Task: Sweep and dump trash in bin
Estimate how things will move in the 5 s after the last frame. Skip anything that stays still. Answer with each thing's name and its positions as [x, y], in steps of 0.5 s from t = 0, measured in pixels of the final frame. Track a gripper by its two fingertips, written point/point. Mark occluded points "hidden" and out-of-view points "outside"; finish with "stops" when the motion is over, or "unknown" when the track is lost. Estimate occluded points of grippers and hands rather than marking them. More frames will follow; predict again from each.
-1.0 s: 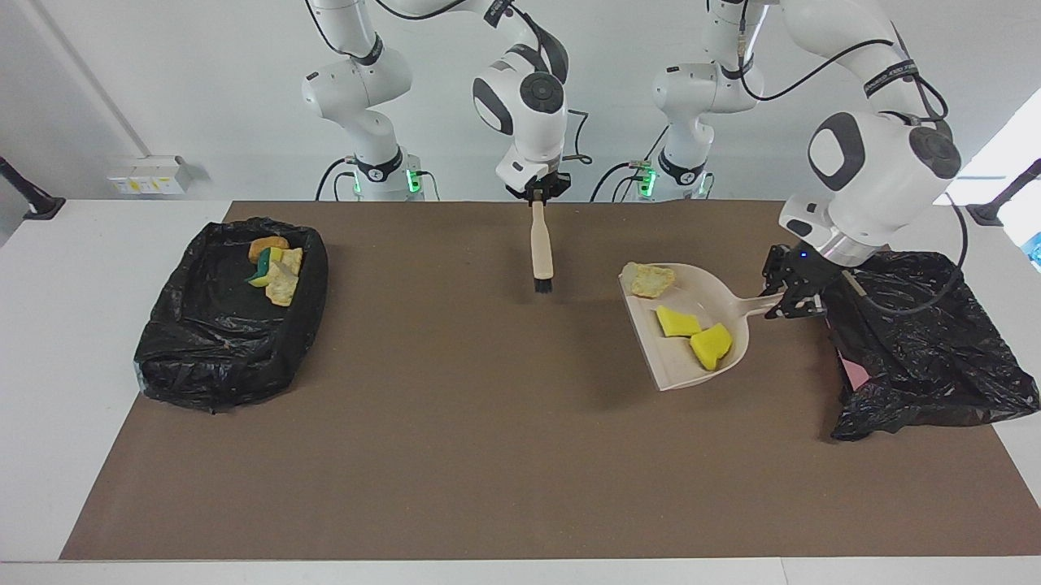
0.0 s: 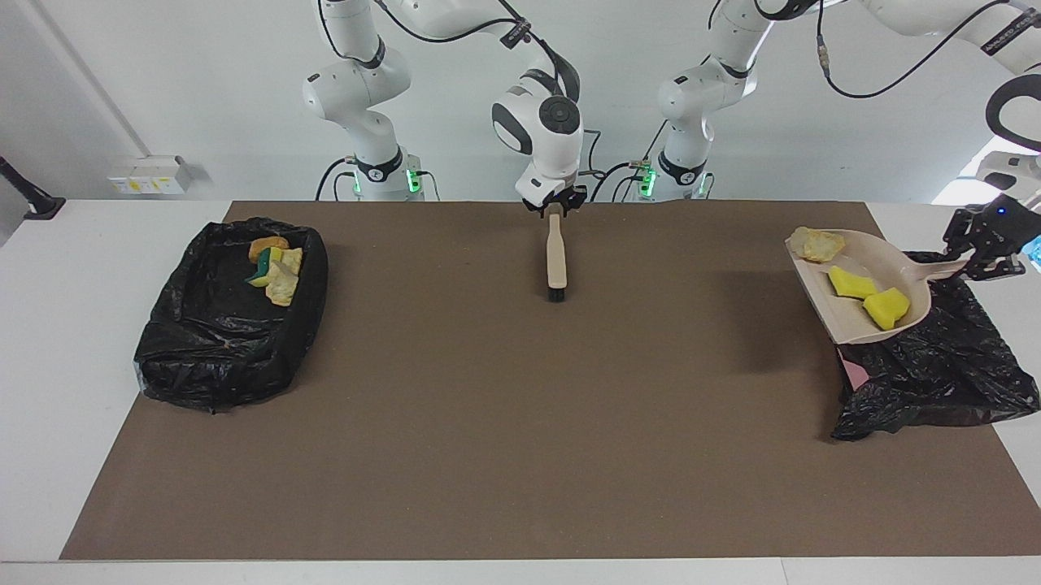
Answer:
beige dustpan: [865, 284] [932, 292] [977, 297] [999, 299] [1011, 281] [1007, 273] [1000, 266] [971, 266] [912, 277] [833, 296] [764, 306]
tan crumpled scrap: [817, 245] [880, 256] [911, 262] [869, 289] [864, 288] [864, 288] [864, 288] [864, 288] [864, 288] hidden [864, 288]
flat yellow sponge piece: [851, 283] [917, 292] [947, 298] [952, 316] [950, 335] [945, 330] stops
thick yellow sponge piece: [887, 307] [959, 311] [990, 317] [1002, 326] [1016, 311] [1000, 307] [971, 310] [928, 325] stops
robot's left gripper: [943, 268]/[953, 282] [1032, 262]/outside outside outside outside outside outside outside [959, 185]/[979, 191] [854, 210]/[874, 212] [766, 225]/[785, 226]
robot's right gripper: [544, 216]/[563, 215] [518, 243]/[558, 242] [464, 277]/[508, 281] [444, 285]/[491, 289] [370, 286]/[421, 290] [287, 237]/[344, 242] [243, 179]/[303, 184] [235, 172]/[295, 177] stops

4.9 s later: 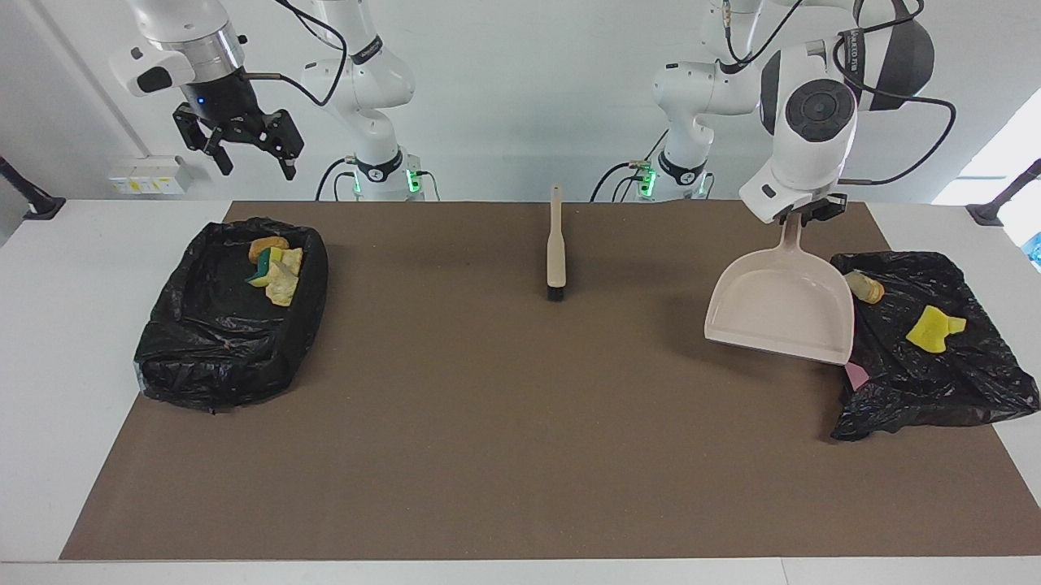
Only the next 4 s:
beige dustpan: [782, 302] [705, 318] [637, 329] [576, 371] [557, 394] [550, 397] stops
robot's left gripper: [785, 221]/[803, 222] [699, 238]/[717, 240] [638, 246]/[655, 249] [574, 294]/[590, 296] [549, 321]/[565, 322] [548, 331]/[589, 331] [639, 347]/[687, 340] [741, 316]/[795, 315] [768, 266]/[825, 268]

